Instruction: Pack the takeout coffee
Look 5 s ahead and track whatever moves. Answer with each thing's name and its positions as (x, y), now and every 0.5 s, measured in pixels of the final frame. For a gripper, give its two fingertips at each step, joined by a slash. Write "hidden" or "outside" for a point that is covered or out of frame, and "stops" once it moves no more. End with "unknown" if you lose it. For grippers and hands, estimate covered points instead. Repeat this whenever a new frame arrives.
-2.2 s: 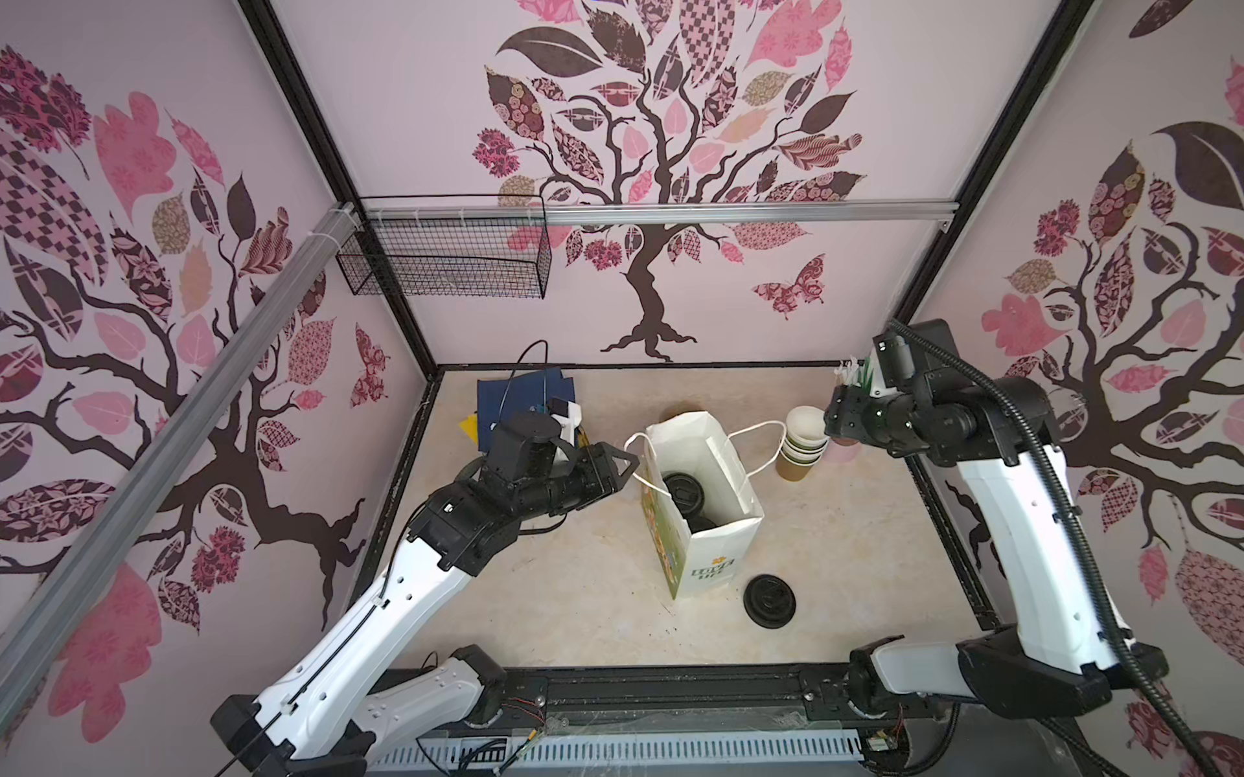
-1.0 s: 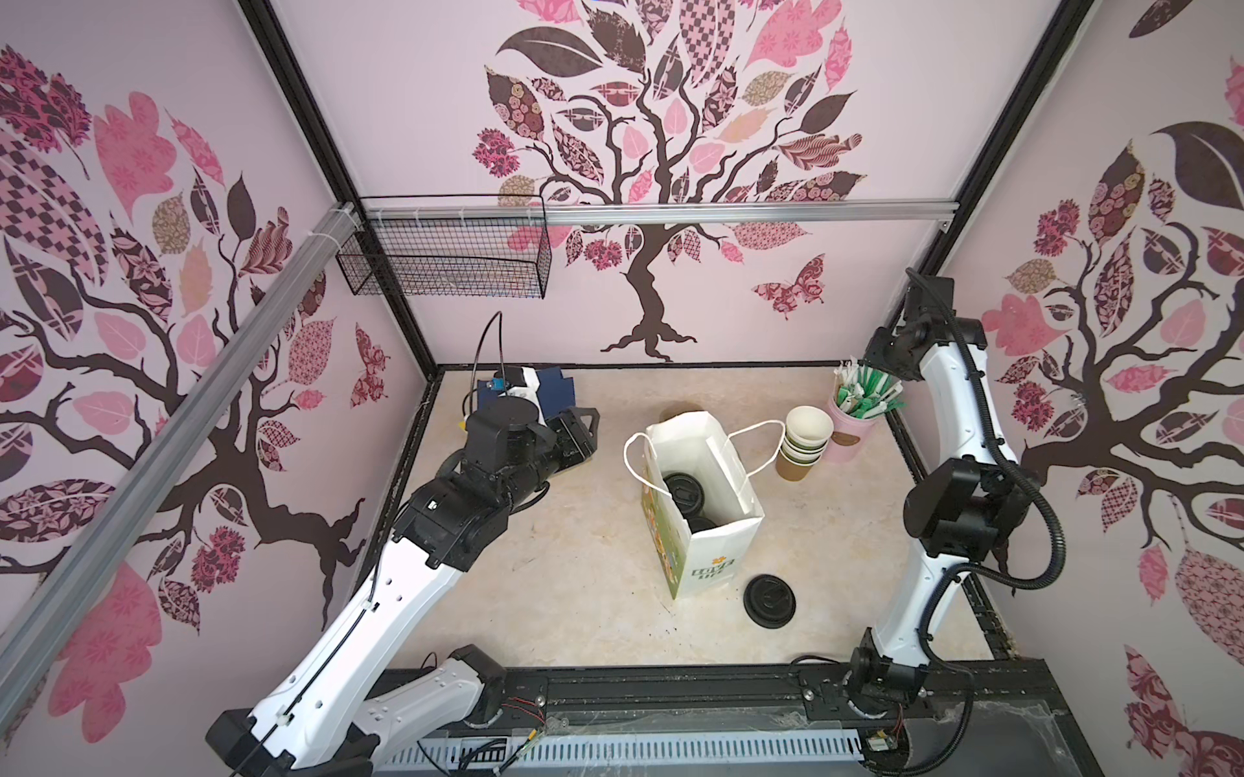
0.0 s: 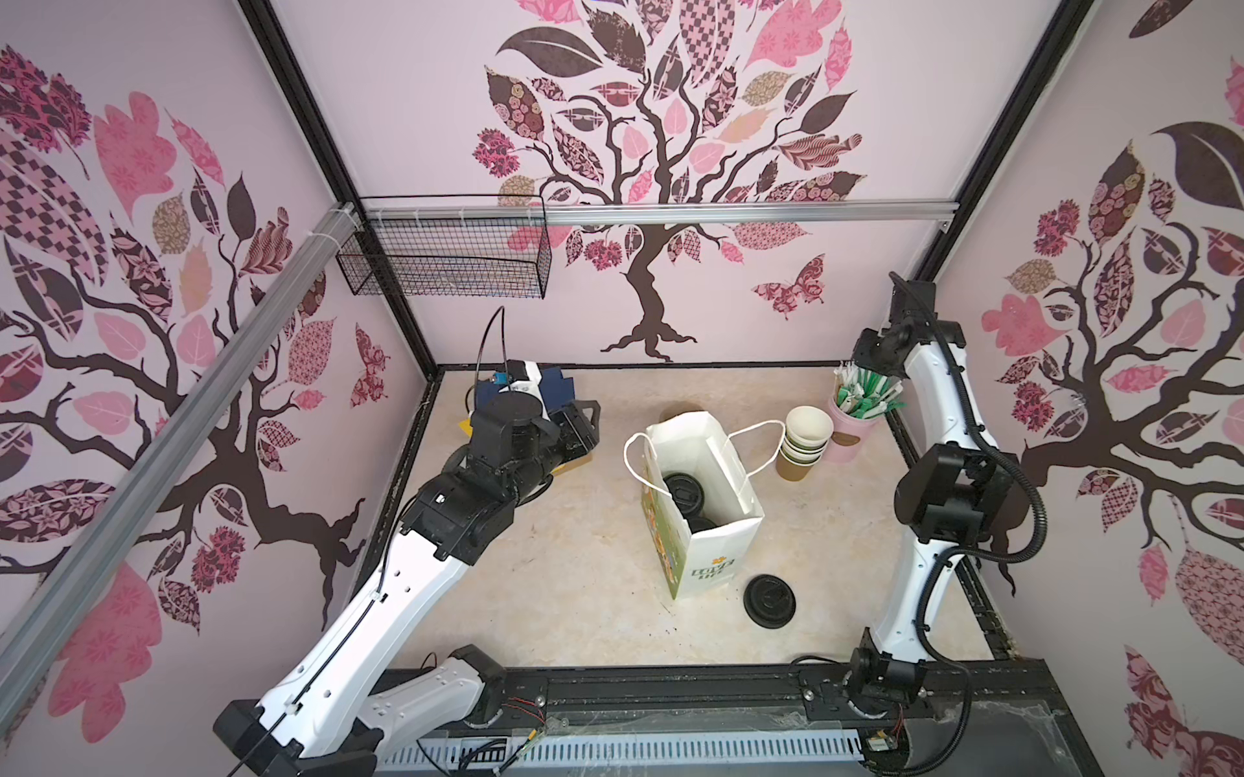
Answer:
green wrapped straw: (859, 398) (862, 395) (868, 387) (875, 347) (858, 312) (796, 379) (734, 445) (711, 470) (699, 484) stops
robot's left gripper: (572, 416)/(597, 405) (570, 417)/(596, 406) (565, 417)/(591, 407) (569, 421)/(595, 412) (600, 441)/(630, 436) (619, 462)/(648, 457) (626, 468)/(644, 463) (636, 461)/(638, 461) stops
robot's right gripper: (864, 357)/(873, 360) (868, 358)/(869, 358) (890, 335)/(891, 335) (926, 291)/(927, 292) (914, 259)/(915, 260) (806, 315)/(806, 316) (734, 396)/(734, 396) (726, 426)/(727, 426) (691, 454)/(692, 454) (694, 397)/(723, 396) (849, 385)/(868, 391)

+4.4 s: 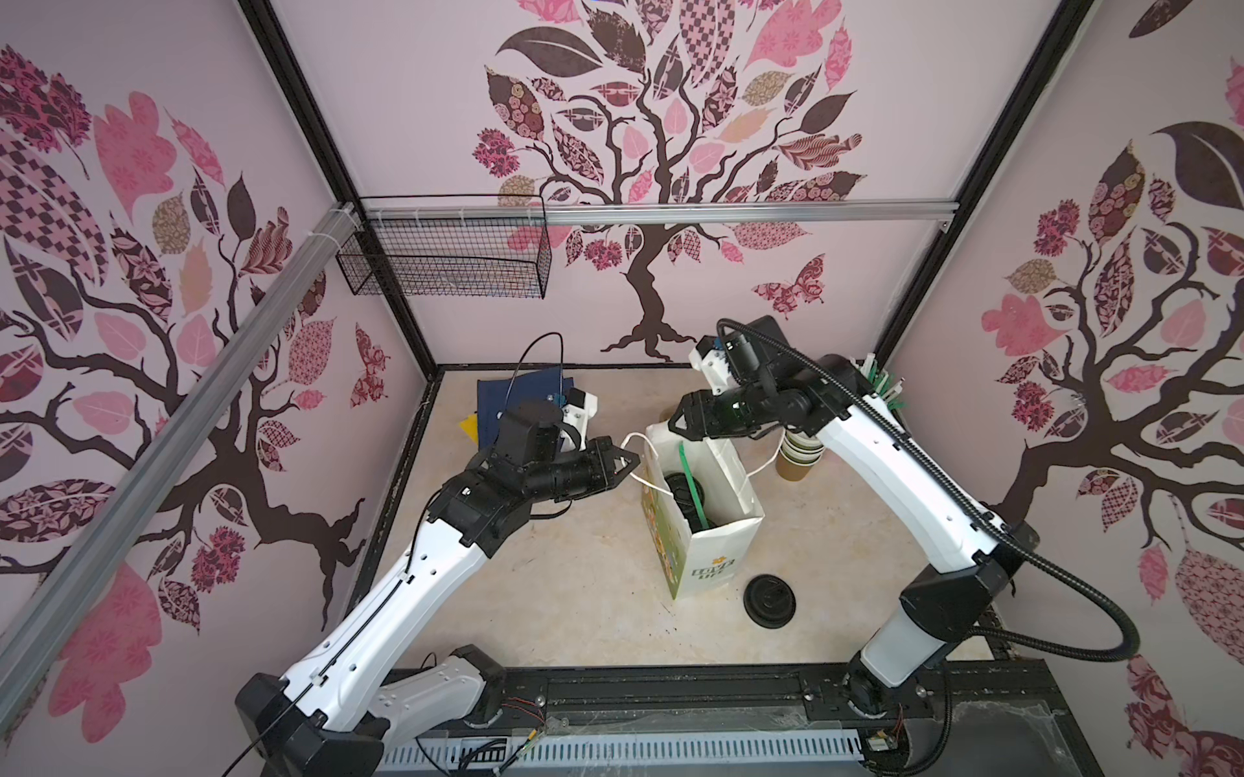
white wrapped straw: hidden hidden hidden hidden hidden (848, 396) (873, 377) (925, 365) (883, 388) (869, 396) (841, 391)
robot's left gripper: (637, 460)/(638, 460) (636, 459)/(637, 459) (637, 459)/(638, 458) (639, 460)/(640, 459) (639, 460)/(640, 459) (623, 459)/(640, 455) (604, 406)/(637, 411) (766, 397)/(796, 425) (840, 380)/(871, 416) (856, 385)/(877, 403) (870, 388)/(871, 390)
robot's right gripper: (670, 426)/(696, 425) (855, 383)/(878, 391) (845, 390)/(859, 396) (847, 392)/(854, 395) (857, 383)/(858, 384) (865, 374)/(867, 375) (907, 338)/(908, 339) (948, 315)/(950, 315) (904, 362)/(905, 363) (889, 372)/(889, 373) (884, 367)/(890, 373)

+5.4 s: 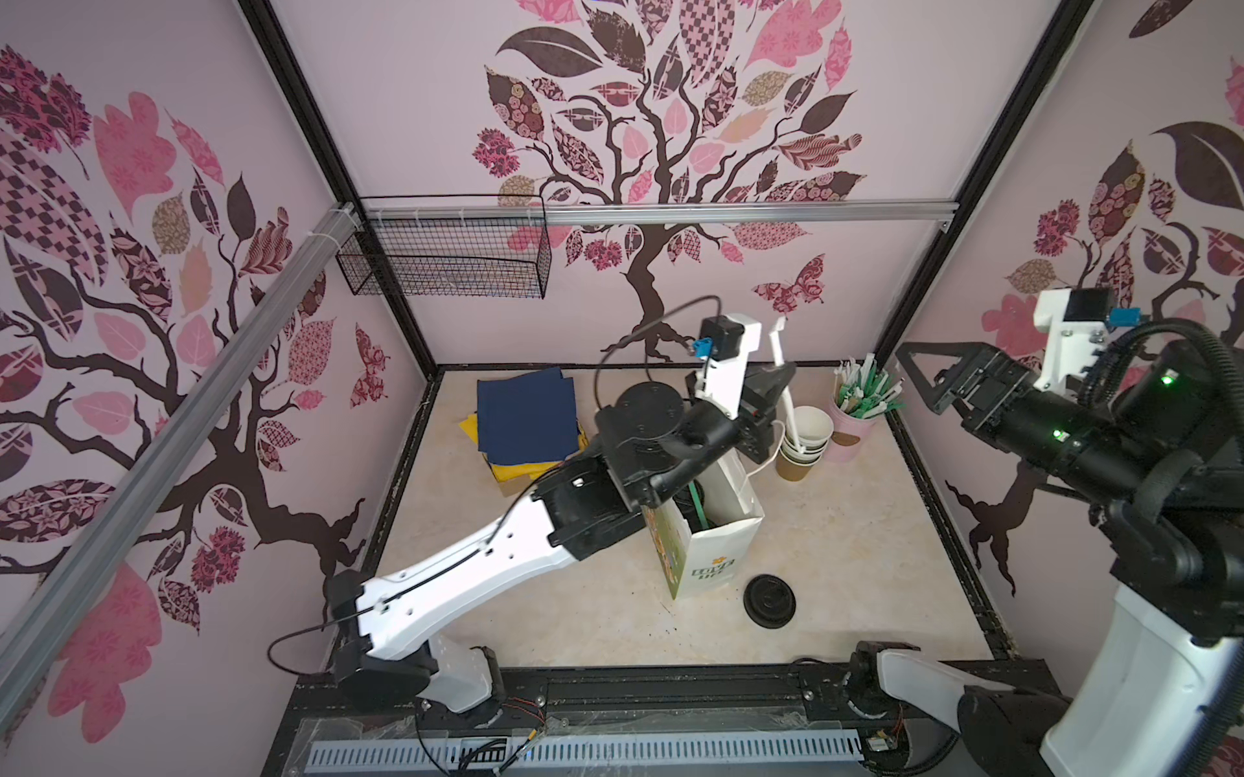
white wrapped straw: (785, 385) (690, 410) (712, 481) stops
robot's left gripper: (790, 365)/(792, 366) (690, 397)/(692, 397) (702, 448)/(704, 448) (680, 440)/(704, 435) (488, 441)/(505, 429) (490, 458)/(503, 451) (483, 438)/(501, 431) (482, 440)/(501, 434) (493, 437)/(494, 437) (484, 418)/(485, 418) (458, 451)/(475, 443)
robot's right gripper: (898, 345)/(934, 372) (875, 367)/(918, 392) (872, 373)/(917, 398) (871, 374)/(917, 398) (850, 384)/(895, 410) (844, 377)/(888, 402) stops

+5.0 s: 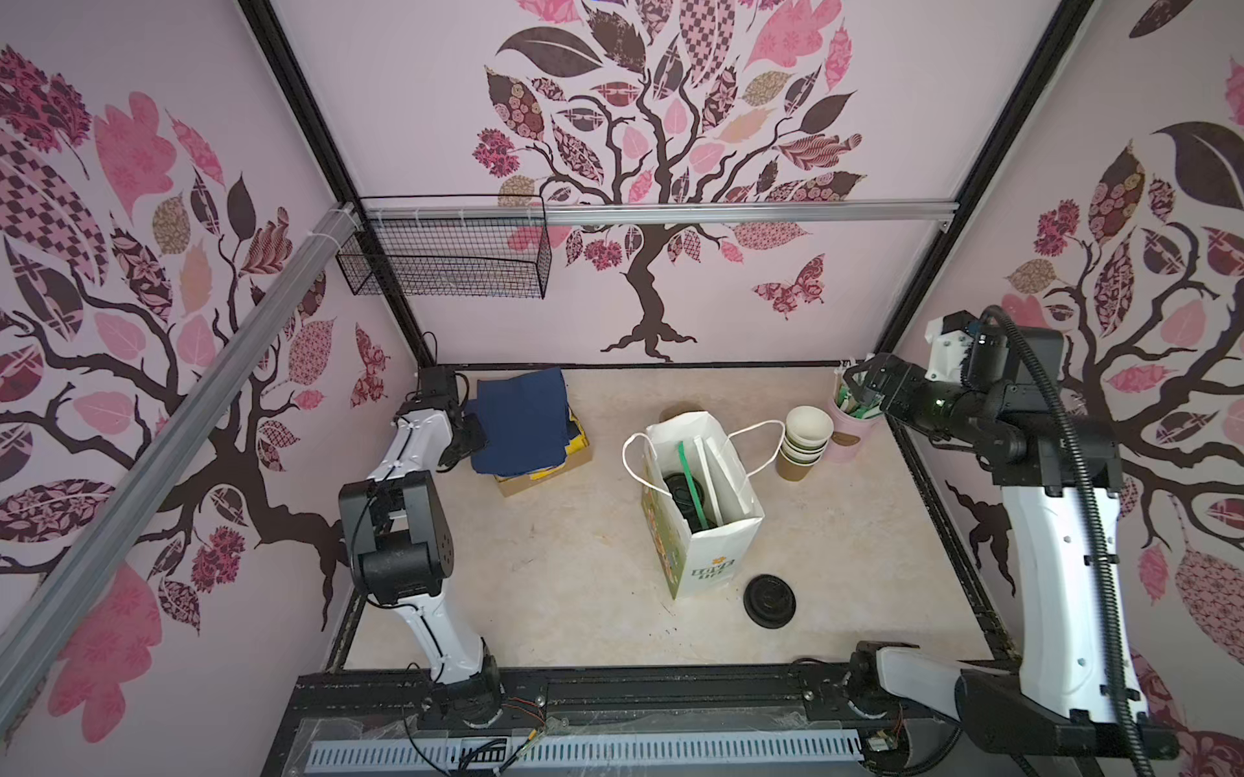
navy blue napkin: (517, 425) (517, 425) (517, 425) (517, 425) (513, 421) (501, 430) (500, 464) (509, 505) (517, 514) (540, 508) (587, 482)
robot's left gripper: (458, 452)/(475, 443) (449, 467)/(477, 442) (474, 457)/(485, 444) (483, 452)/(483, 452) (477, 437)/(478, 436) (461, 408)/(462, 407) (474, 432)/(474, 431) (486, 479)/(487, 478) (490, 494)/(490, 493) (486, 493)/(494, 481) (429, 426)/(480, 410)
robot's right gripper: (846, 373)/(892, 397) (846, 375)/(891, 399) (847, 374)/(893, 399) (848, 374)/(894, 398) (851, 376)/(896, 399) (723, 365)/(770, 356) (562, 447)/(600, 399) (534, 551)/(552, 492) (531, 543)/(540, 510) (531, 528)/(531, 526) (585, 481)/(586, 480)

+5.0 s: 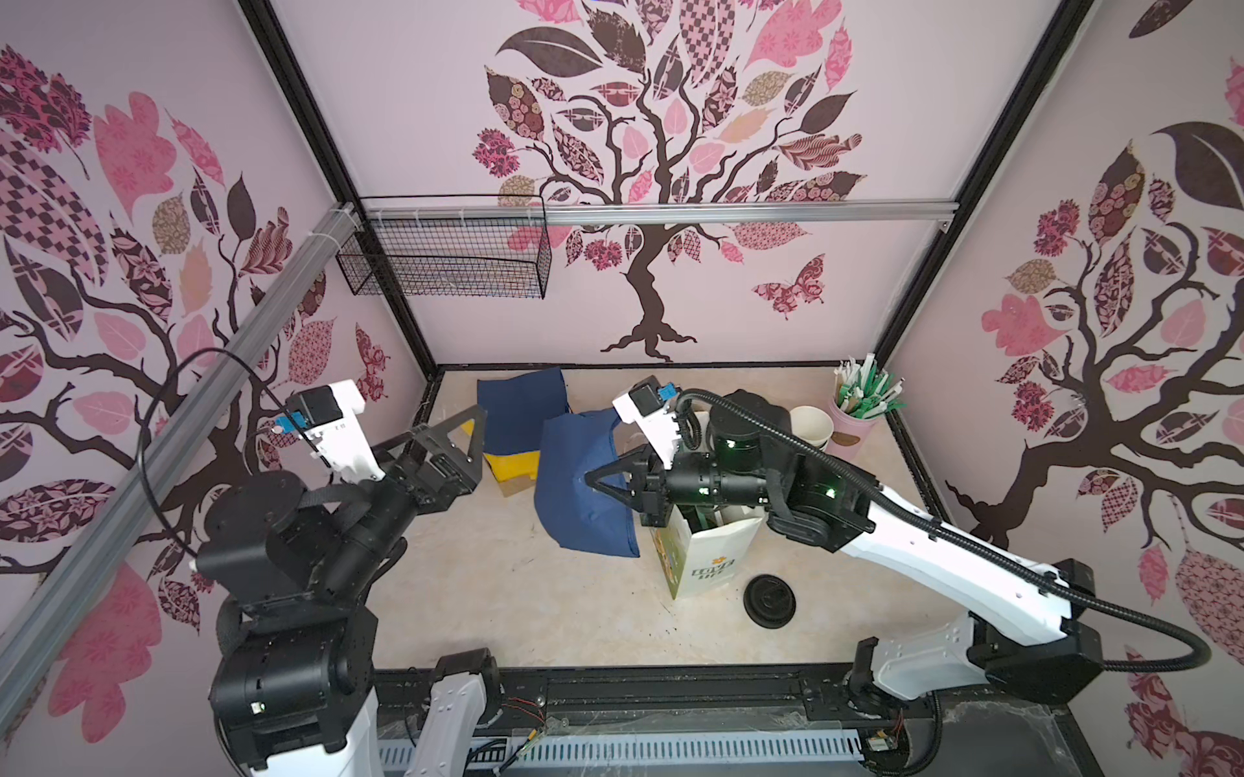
navy blue napkin: (587, 482) (624, 487) (585, 503) (570, 495) (640, 484) (680, 455) (700, 466) (690, 482) stops
robot's left gripper: (429, 426)/(480, 410) (523, 458)/(554, 498) (563, 482)/(574, 519) (568, 493)/(569, 494) (646, 465)/(647, 465) (684, 431)/(685, 431) (698, 431)/(699, 431) (687, 451)/(688, 450) (683, 456)/(684, 456) (685, 457)/(696, 454) (669, 434)/(707, 425)
robot's right gripper: (585, 481)/(586, 480) (619, 480)/(619, 479) (577, 483)/(577, 482) (573, 469)/(579, 448) (735, 377)/(784, 358) (833, 376)/(882, 376) (839, 380)/(884, 381) (832, 390)/(873, 392) (821, 396)/(861, 398) (820, 399)/(859, 400) (824, 407)/(870, 408)

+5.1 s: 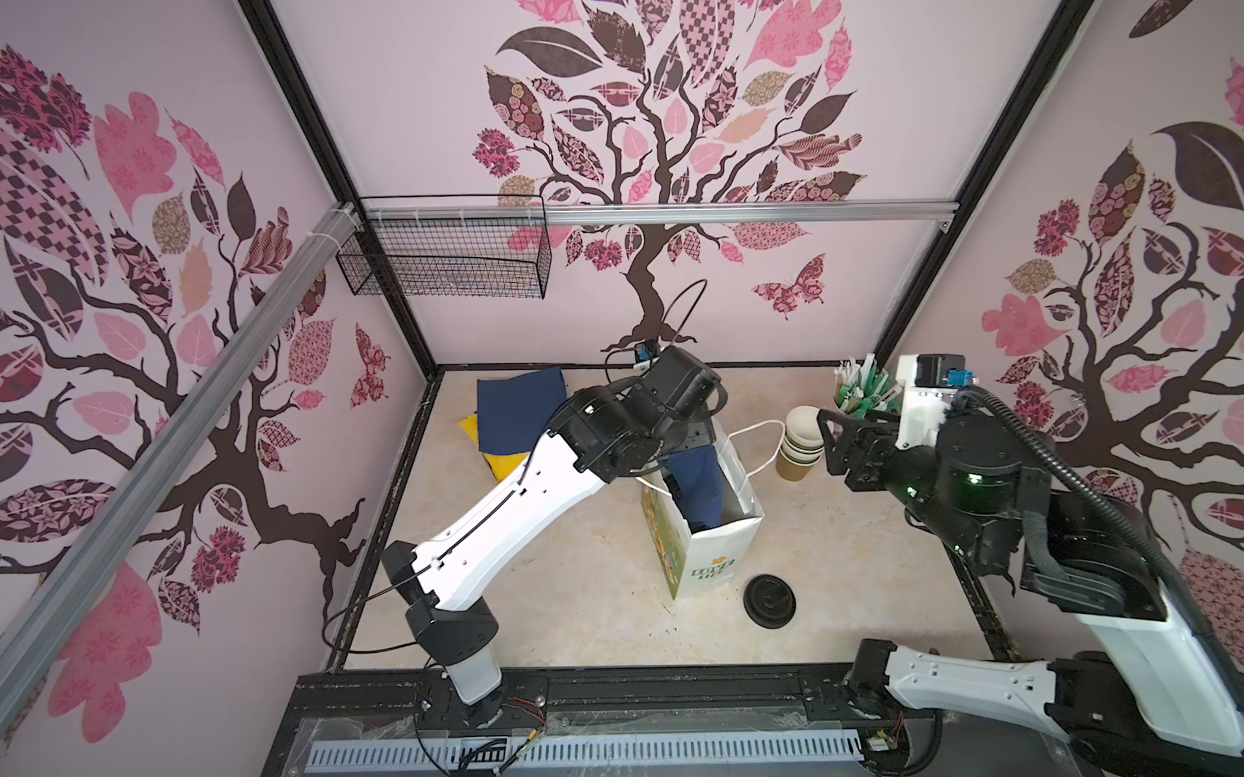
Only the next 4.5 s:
navy blue napkin: (523, 414) (523, 414) (523, 414) (523, 414) (523, 414) (523, 414) (521, 412) (472, 390) (470, 408) (507, 475)
robot's left gripper: (663, 425)/(701, 415) (495, 414)/(526, 394) (465, 473)/(488, 454) (469, 398)/(493, 389) (463, 383)/(488, 373) (475, 390)/(491, 382) (483, 379)/(484, 379) (463, 341)/(464, 340) (464, 347)/(465, 346) (504, 422)/(504, 421)
robot's right gripper: (815, 413)/(860, 414) (722, 456)/(762, 448) (700, 444)/(739, 435) (688, 435)/(727, 421) (684, 438)/(724, 422) (684, 438)/(723, 422) (685, 438)/(725, 424) (702, 431)/(744, 418) (664, 442)/(700, 416) (585, 495)/(608, 438)

